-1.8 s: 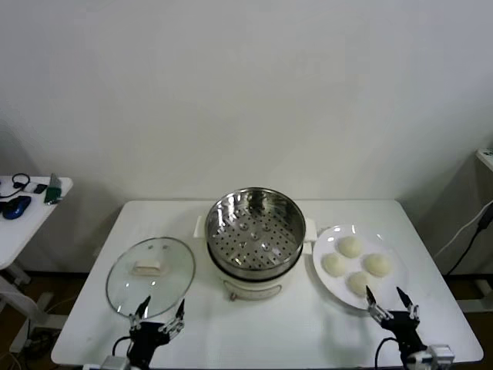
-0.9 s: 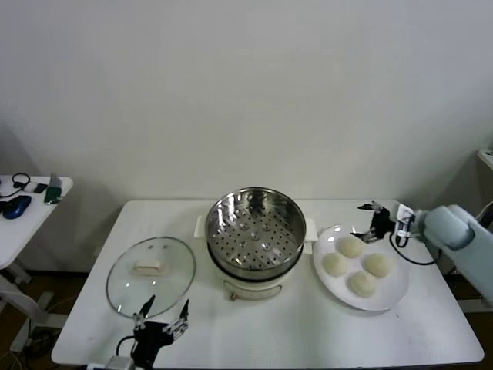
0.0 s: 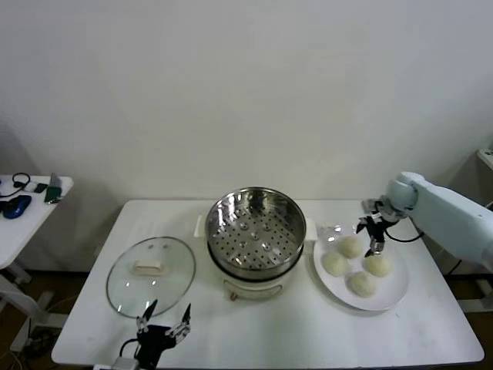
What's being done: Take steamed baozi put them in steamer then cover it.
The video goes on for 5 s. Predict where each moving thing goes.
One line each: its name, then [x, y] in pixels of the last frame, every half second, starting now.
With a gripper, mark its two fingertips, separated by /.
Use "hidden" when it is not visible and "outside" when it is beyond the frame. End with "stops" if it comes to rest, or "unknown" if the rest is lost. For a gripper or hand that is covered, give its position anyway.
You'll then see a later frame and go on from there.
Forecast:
white baozi: [350, 247] [346, 230] [341, 214] [287, 189] [264, 206] [255, 217] stops
white baozi: [334, 264] [334, 264] [334, 264] [334, 264] [334, 264] [334, 264] [334, 264] [334, 264] [334, 264] [334, 264] [334, 238]
robot's right gripper: [355, 233]/[363, 256] [348, 237]/[355, 256] [333, 199]/[343, 218] [264, 180]/[286, 194] [250, 211]/[273, 216] [243, 213]/[269, 218] [288, 175]/[313, 194] [349, 222]/[363, 250] [342, 247]/[350, 274] [336, 254]/[341, 275] [337, 225]/[342, 245]

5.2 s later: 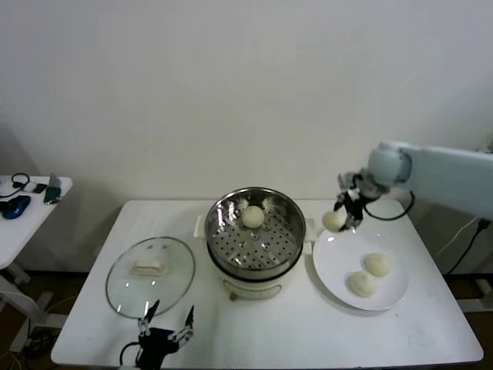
white baozi: [334, 220] [283, 217] [240, 217] [237, 225] [234, 233] stops
white baozi: [362, 284] [362, 284] [362, 284] [362, 284] [362, 284] [362, 284] [362, 284] [362, 284] [360, 276] [342, 226] [277, 224]
robot's right gripper: [332, 196]/[338, 217] [264, 181]/[270, 204] [237, 215]/[242, 236] [233, 222]/[239, 246] [272, 195]/[281, 222] [353, 228]/[365, 256] [362, 263]/[374, 292] [360, 270]/[370, 296] [357, 266]/[366, 287] [330, 207]/[345, 226] [263, 224]/[288, 235]

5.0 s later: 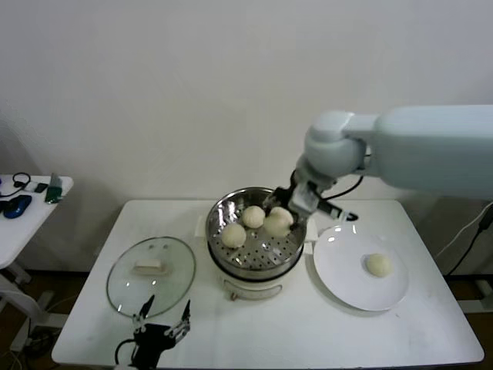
white baozi: [277, 224] [260, 251] stops
white baozi: [377, 264] [377, 264] [377, 264] [377, 264] [377, 264] [377, 264] [377, 264] [371, 243] [335, 210] [302, 204] [284, 224]
robot's right gripper: [263, 224]/[288, 235] [250, 248]/[274, 253] [247, 246]/[276, 252] [308, 192]/[334, 212] [373, 218]/[387, 245] [382, 247]/[391, 273] [375, 250]/[382, 274] [373, 241]/[379, 262] [333, 186]/[341, 208] [285, 198]/[295, 219] [277, 218]/[285, 238]

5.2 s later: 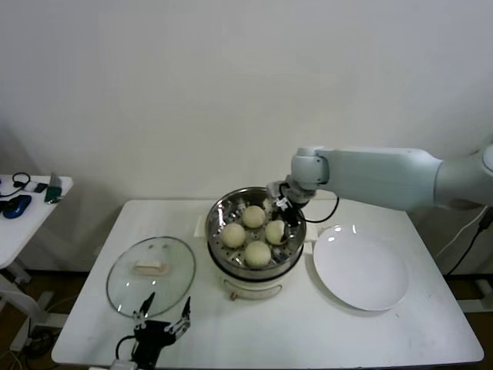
robot's left gripper: [154, 292]/[188, 296] [152, 290]/[187, 294] [145, 279]/[181, 281] [138, 266]/[174, 269] [135, 264]/[171, 269] [119, 258]/[155, 267] [133, 266]/[151, 280] [146, 258]/[152, 273] [146, 250]/[149, 265] [147, 255]/[148, 261] [146, 257]/[146, 258]
robot's right gripper: [275, 221]/[284, 242] [271, 201]/[281, 227] [287, 149]/[279, 176] [346, 149]/[323, 168] [409, 214]/[380, 221] [415, 258]/[383, 260] [406, 276]/[375, 275] [403, 286]/[372, 284] [401, 290]/[370, 288] stops

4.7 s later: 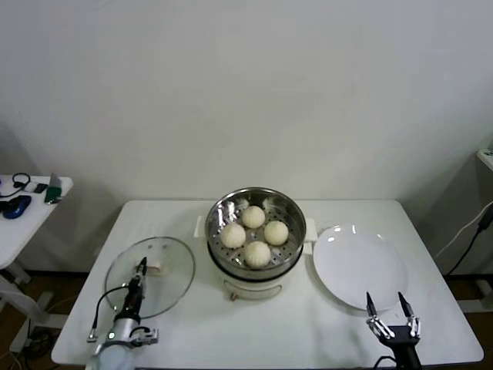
glass lid with white handle: [150, 277] [141, 266] [138, 227] [190, 217] [239, 220] [246, 223] [254, 225] [255, 227] stops
robot's left gripper: [147, 258]/[147, 260] [139, 246]/[139, 248] [127, 205]/[128, 207] [179, 191]/[180, 193] [231, 193]/[232, 195] [251, 198]/[251, 200] [251, 200]/[251, 202] [254, 204]/[254, 206] [257, 200]/[258, 207] [260, 192]/[268, 214] [226, 189]/[246, 211]

